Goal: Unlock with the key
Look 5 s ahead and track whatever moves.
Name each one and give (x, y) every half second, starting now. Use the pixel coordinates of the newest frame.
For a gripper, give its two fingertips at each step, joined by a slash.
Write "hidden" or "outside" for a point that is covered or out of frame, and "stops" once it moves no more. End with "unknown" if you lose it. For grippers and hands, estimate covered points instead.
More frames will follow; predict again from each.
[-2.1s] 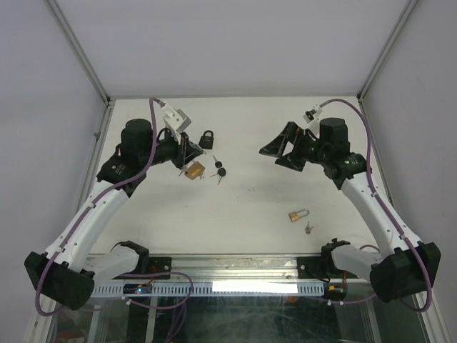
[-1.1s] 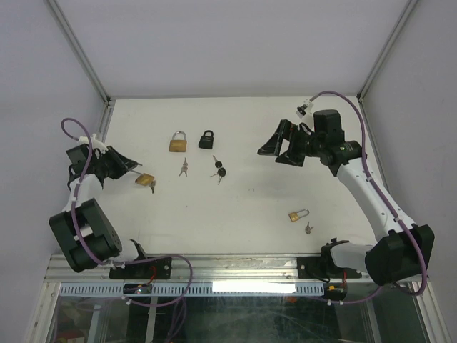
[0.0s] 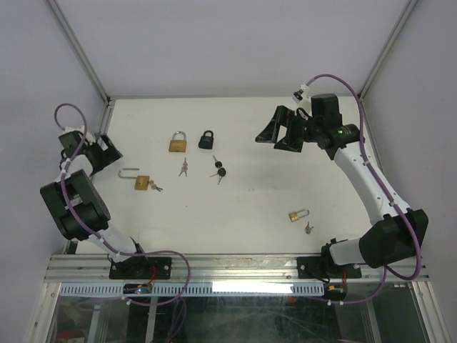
large brass padlock: (178, 142) hidden hidden hidden (178, 142) (176, 143) (176, 143) (177, 142) (182, 140) (198, 134) (210, 136)
robot's left gripper: (103, 167)/(123, 154) (171, 148)/(191, 153) (173, 163)/(188, 167) (174, 161)/(190, 164) (170, 133)/(192, 136) (166, 141)/(187, 143) (167, 144)/(186, 146) (172, 147)/(182, 147) (171, 149)/(184, 152) (200, 133)/(210, 145) (206, 133)/(215, 147)
robot's right gripper: (257, 139)/(274, 146) (266, 149)/(288, 153) (268, 154)/(290, 158) (267, 155)/(289, 159) (267, 156)/(290, 160) (268, 155)/(291, 158) (268, 154)/(292, 157) (268, 154)/(292, 157) (256, 143)/(275, 145) (217, 117)/(233, 118) (214, 125)/(219, 125)

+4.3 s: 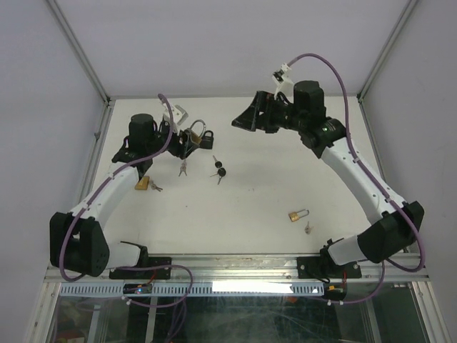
large brass padlock: (194, 134) (206, 136) (218, 141) (239, 162) (263, 189) stops
silver keys on a ring: (184, 167) (184, 167) (184, 167) (184, 167) (184, 167) (184, 167) (184, 167) (185, 165) (194, 146) (204, 131) (207, 128)
robot's left gripper: (187, 135)/(198, 144) (205, 133)/(214, 146) (207, 134)/(216, 148) (196, 145)/(213, 152) (179, 158)/(199, 159) (177, 161)/(197, 163) (181, 163)/(191, 164) (184, 165)/(185, 165) (193, 144)/(193, 144) (202, 129)/(202, 130) (205, 132)/(206, 133)
robot's right gripper: (233, 123)/(248, 124) (211, 124)/(222, 124) (217, 129)/(218, 129) (256, 165)/(256, 165) (263, 179)/(263, 179) (255, 180)/(273, 180) (251, 167)/(274, 168) (255, 154)/(279, 154) (214, 142)/(226, 135) (204, 129)/(210, 126) (201, 124)/(201, 124)

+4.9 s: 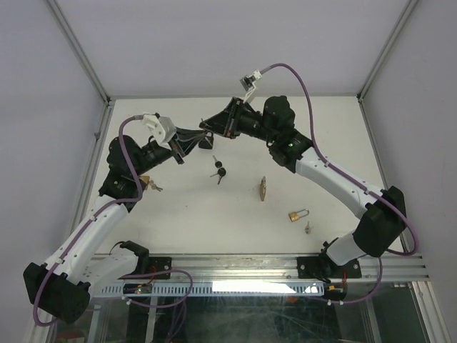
silver keys on a ring: (204, 129) (223, 122) (234, 145) (241, 146) (240, 148) (239, 148) (240, 147) (241, 147) (240, 143) (239, 140) (239, 136)
robot's left gripper: (205, 132)/(206, 133) (208, 135)/(216, 154) (227, 144)/(229, 162) (240, 140)/(239, 163) (247, 147)/(247, 160) (248, 145)/(248, 158) (248, 149)/(248, 150) (248, 145)/(248, 146) (244, 143)/(245, 144) (244, 141)/(245, 142) (245, 139)/(246, 140)
robot's right gripper: (200, 124)/(201, 124) (214, 117)/(214, 117) (229, 136)/(229, 136) (229, 141)/(229, 141) (231, 140)/(231, 140) (231, 141)/(231, 141) (231, 140)/(231, 140) (232, 145)/(231, 136) (246, 141)/(248, 128) (242, 148)/(243, 141) (236, 152)/(236, 147)

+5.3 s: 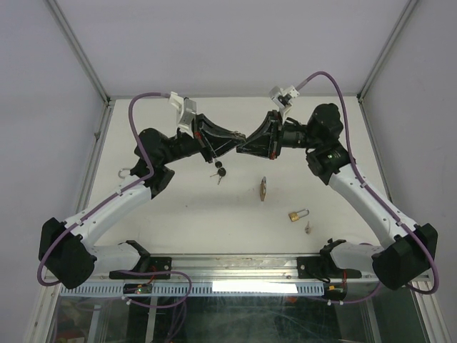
silver keys on a ring: (239, 136) (246, 140) (253, 135) (257, 131) (257, 130) (248, 121) (235, 113) (234, 135) (220, 167) (213, 180) (223, 170)
robot's left gripper: (245, 137)/(246, 138) (245, 133)/(248, 149) (233, 134)/(237, 158) (252, 130)/(254, 151) (256, 127)/(257, 143) (256, 129)/(256, 131) (229, 103)/(229, 104) (231, 122)/(231, 122) (217, 174)/(216, 174) (209, 176)/(209, 177) (221, 161)/(221, 161)
robot's right gripper: (236, 148)/(236, 148) (243, 149)/(243, 149) (252, 146)/(252, 146) (254, 140)/(254, 140) (253, 138)/(253, 138) (253, 138)/(253, 138) (266, 144)/(270, 127) (244, 108)/(250, 109) (250, 111)/(255, 112) (233, 139)/(241, 135) (233, 178)/(233, 156)

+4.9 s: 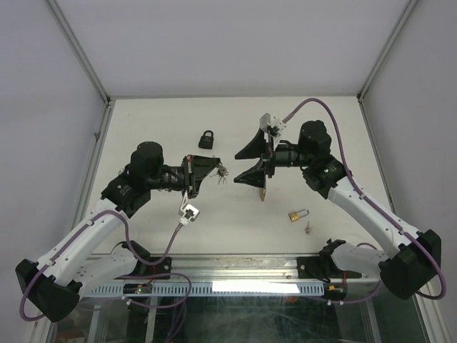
silver keys on a ring: (222, 171) (227, 159) (231, 147) (231, 150) (234, 150) (253, 150) (288, 154) (301, 172) (305, 179) (302, 178) (299, 173)
robot's left gripper: (220, 162)/(220, 162) (228, 142)/(228, 142) (227, 136)/(227, 137) (228, 137)/(228, 137) (228, 138)/(228, 138) (220, 138)/(218, 159) (245, 149)/(253, 166) (254, 180)/(275, 191) (253, 184)/(268, 189) (258, 188)/(266, 191) (261, 189)/(264, 190)
robot's right gripper: (234, 179)/(235, 157) (225, 151)/(227, 142) (230, 139)/(230, 139) (228, 144)/(229, 144) (228, 149)/(228, 149) (250, 151)/(250, 151) (292, 156)/(292, 156) (307, 179)/(308, 179) (305, 178)/(305, 178) (302, 178)/(302, 178) (299, 176)/(299, 176)

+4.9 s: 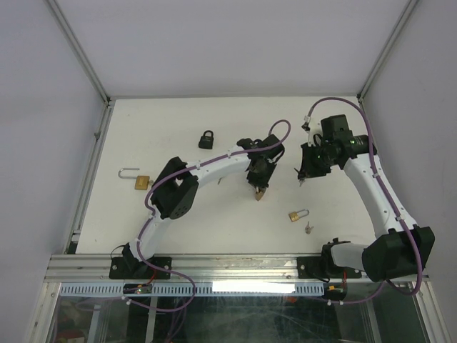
large brass padlock: (260, 191) (248, 122) (247, 105) (254, 113) (258, 115) (259, 115) (261, 117) (262, 119) (263, 123) (265, 128) (266, 132)
silver keys on a ring: (300, 177) (292, 152) (285, 139) (282, 135) (283, 135) (283, 137) (284, 137) (284, 137) (285, 142) (283, 146) (281, 146)
robot's left gripper: (261, 190)/(264, 192) (250, 115)/(252, 115) (249, 106)/(246, 111) (261, 116)/(258, 120) (263, 115)/(260, 119) (264, 116)/(262, 120) (266, 118)/(264, 122) (267, 120)/(265, 124) (268, 125)/(266, 129) (271, 132)/(270, 137) (271, 134)/(269, 138)
robot's right gripper: (300, 177)/(300, 177) (288, 147)/(288, 147) (284, 137)/(284, 137) (281, 132)/(281, 132) (281, 134)/(281, 134) (282, 136)/(282, 136) (283, 135)/(283, 135) (283, 135)/(284, 135) (282, 142)/(282, 142) (280, 142)/(280, 142) (277, 142)/(277, 142)

